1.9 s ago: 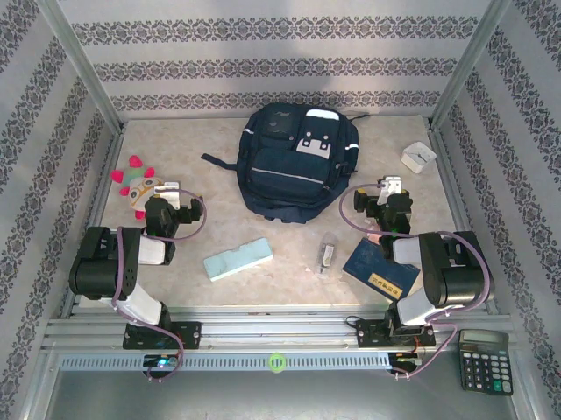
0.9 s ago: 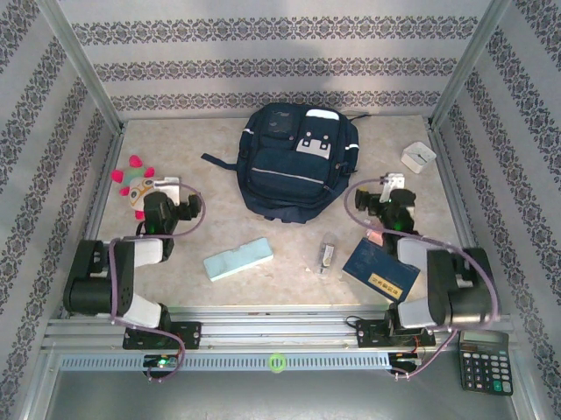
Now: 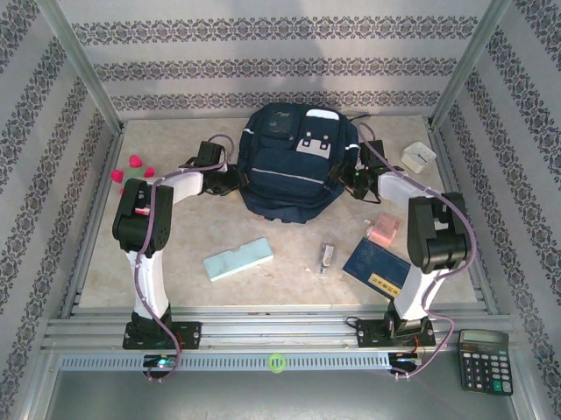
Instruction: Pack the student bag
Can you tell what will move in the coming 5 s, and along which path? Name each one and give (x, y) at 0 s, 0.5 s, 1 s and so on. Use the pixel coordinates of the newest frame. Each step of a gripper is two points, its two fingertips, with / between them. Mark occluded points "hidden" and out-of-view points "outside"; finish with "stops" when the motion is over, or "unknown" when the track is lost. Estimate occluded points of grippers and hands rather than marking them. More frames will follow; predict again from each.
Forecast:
navy blue backpack: (297, 162) (282, 167) (267, 171) (267, 171) (267, 171) (265, 171) (259, 170) (253, 169) stops
left gripper: (246, 177)/(245, 184) (245, 176)/(241, 187) (244, 176)/(237, 190) (283, 195)/(270, 209) (296, 198)/(290, 206) (291, 183)/(288, 187) (279, 170)/(277, 174) (266, 158)/(264, 163) (258, 148)/(256, 153) (260, 146)/(258, 151) (264, 147)/(262, 151)
right gripper: (336, 169)/(333, 178) (334, 170)/(332, 177) (333, 171)/(331, 177) (342, 182)/(340, 195) (342, 187)/(341, 202) (336, 193)/(336, 207) (326, 184)/(326, 198) (316, 171)/(314, 186) (311, 160)/(309, 172) (306, 167)/(302, 174) (299, 174)/(295, 181)

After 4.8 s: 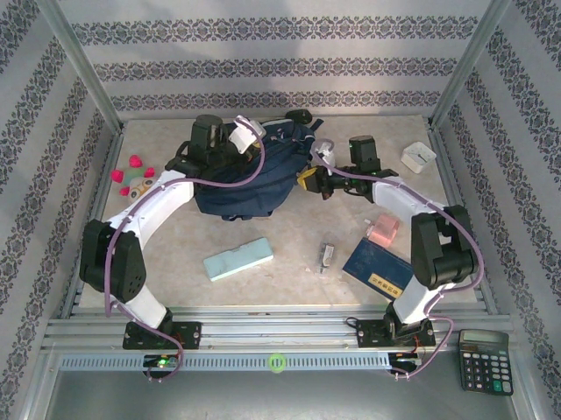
navy blue backpack: (251, 166) (256, 167) (258, 168) (258, 170) (258, 171) (261, 178) (262, 180) (264, 177) (265, 175) (263, 172) (262, 170)
left gripper: (262, 146)/(259, 150) (268, 148)/(265, 152) (275, 154)/(272, 158) (284, 162)/(280, 166) (292, 171)/(289, 174) (286, 162)/(283, 167) (283, 165)/(281, 169) (267, 160)/(264, 170) (254, 187)/(250, 208) (265, 205)/(261, 221) (263, 207)/(260, 216)
right gripper: (302, 172)/(297, 179) (295, 177)/(292, 183) (290, 184)/(288, 189) (286, 191)/(284, 197) (283, 198)/(280, 205) (301, 184)/(311, 202) (290, 178)/(301, 194) (283, 179)/(286, 187) (276, 177)/(278, 184) (269, 172)/(271, 179) (266, 171)/(268, 178)

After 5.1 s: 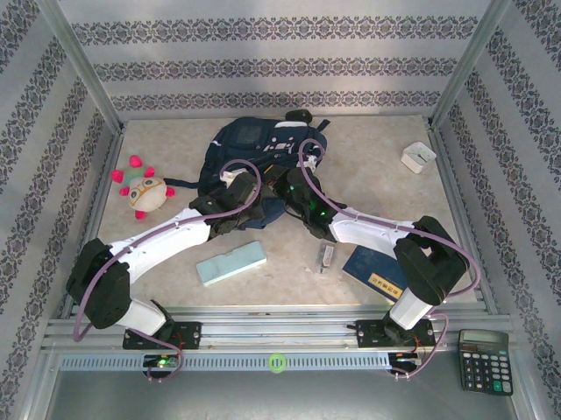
navy blue backpack: (261, 170) (259, 170) (261, 170) (263, 172) (266, 174) (262, 175) (264, 177) (266, 177) (269, 177) (272, 180) (279, 184)
left gripper: (262, 207)/(260, 215) (254, 206)/(253, 215) (257, 206)/(257, 215) (258, 207)/(258, 217) (258, 205)/(259, 218) (266, 193)/(269, 211) (260, 204)/(260, 214) (260, 206)/(261, 214) (257, 208)/(258, 214) (248, 212)/(248, 217) (251, 219)/(251, 224)
right gripper: (266, 171)/(267, 178) (266, 172)/(268, 179) (265, 171)/(268, 178) (270, 171)/(273, 178) (278, 171)/(281, 178) (265, 171)/(269, 178) (265, 174)/(267, 181) (268, 172)/(271, 179) (280, 169)/(283, 176) (299, 168)/(299, 173) (315, 173)/(314, 180)

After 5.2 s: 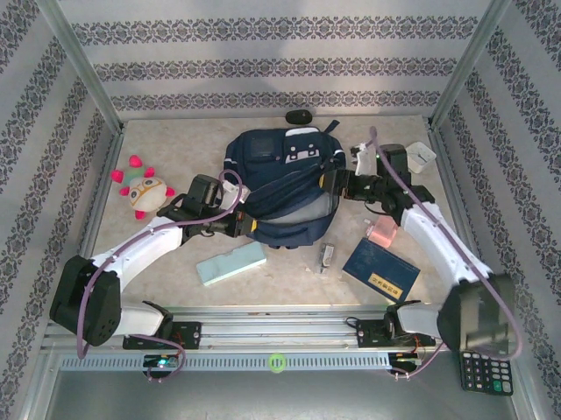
navy blue backpack: (283, 186) (286, 190) (287, 190) (289, 191) (294, 189) (293, 184) (289, 178) stops
dark blue book with yellow label: (381, 270) (381, 270) (381, 270) (381, 270) (381, 270) (381, 270) (381, 270) (381, 270) (381, 270) (381, 270) (370, 265)
left gripper: (256, 223)/(255, 228) (264, 228)/(262, 234) (265, 229)/(263, 234) (262, 224)/(259, 230) (238, 202)/(232, 215) (236, 181)/(232, 192) (229, 185)/(225, 201) (239, 191)/(235, 207) (254, 196)/(250, 212) (269, 202)/(265, 216) (283, 205)/(278, 219)
right gripper: (322, 178)/(320, 186) (289, 210)/(286, 226) (276, 217)/(273, 237) (284, 223)/(284, 230) (302, 224)/(303, 230) (297, 210)/(298, 216) (280, 206)/(281, 212) (312, 217)/(316, 229) (357, 231)/(365, 251) (401, 246)/(414, 273) (384, 246)/(398, 276)

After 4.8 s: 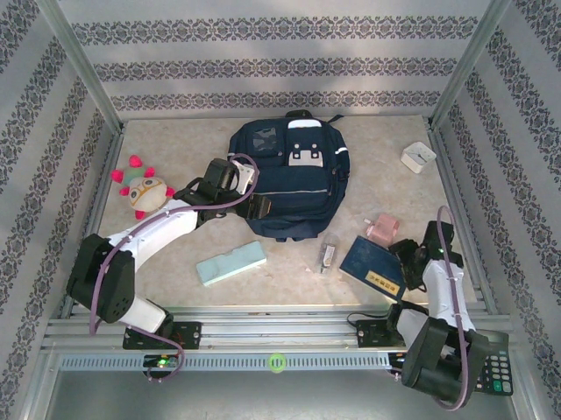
dark blue book with yellow label: (377, 269) (359, 260) (359, 260) (360, 261) (359, 260) (351, 251) (349, 245) (347, 240) (340, 234) (326, 228) (312, 222)
small clear-wrapped stationery item: (327, 256) (316, 253) (316, 253) (312, 251) (309, 250) (306, 249) (304, 249) stops
left gripper: (271, 202)/(266, 216) (302, 209)/(296, 222) (347, 246)/(338, 259) (347, 252)/(338, 265) (346, 256)/(338, 269) (343, 251)/(334, 264) (339, 240)/(332, 251) (336, 228)/(330, 239) (328, 221)/(323, 230) (312, 220)/(309, 227) (297, 220)/(295, 224)
right gripper: (391, 249)/(405, 277) (373, 243)/(388, 274) (375, 249)/(390, 277) (377, 248)/(392, 275) (376, 247)/(392, 272) (370, 241)/(384, 264) (369, 233)/(379, 250) (368, 225)/(374, 237) (367, 219)/(367, 229) (365, 216)/(355, 230) (364, 213)/(343, 231)

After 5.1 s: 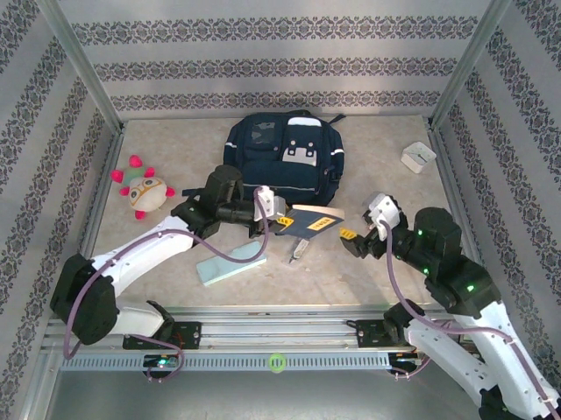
dark blue book with yellow label: (309, 220) (308, 213) (316, 207) (294, 220) (303, 208) (312, 196) (321, 178) (358, 177) (359, 187) (363, 196) (353, 201)
left gripper: (294, 220)/(292, 223) (292, 207)/(294, 213) (290, 177)/(293, 216) (274, 184)/(274, 230) (279, 183)/(280, 216) (283, 183)/(285, 201) (281, 165)/(288, 194) (284, 191)/(277, 206) (297, 200)/(293, 207) (299, 176)/(295, 181) (303, 140)/(300, 144)
right gripper: (364, 213)/(340, 231) (345, 190)/(325, 218) (326, 203)/(323, 211) (301, 213)/(303, 220) (313, 206)/(313, 213) (326, 199)/(323, 206) (339, 189)/(335, 196) (365, 192)/(360, 199) (366, 199)/(361, 206) (367, 206)/(363, 212) (356, 209)/(352, 215)

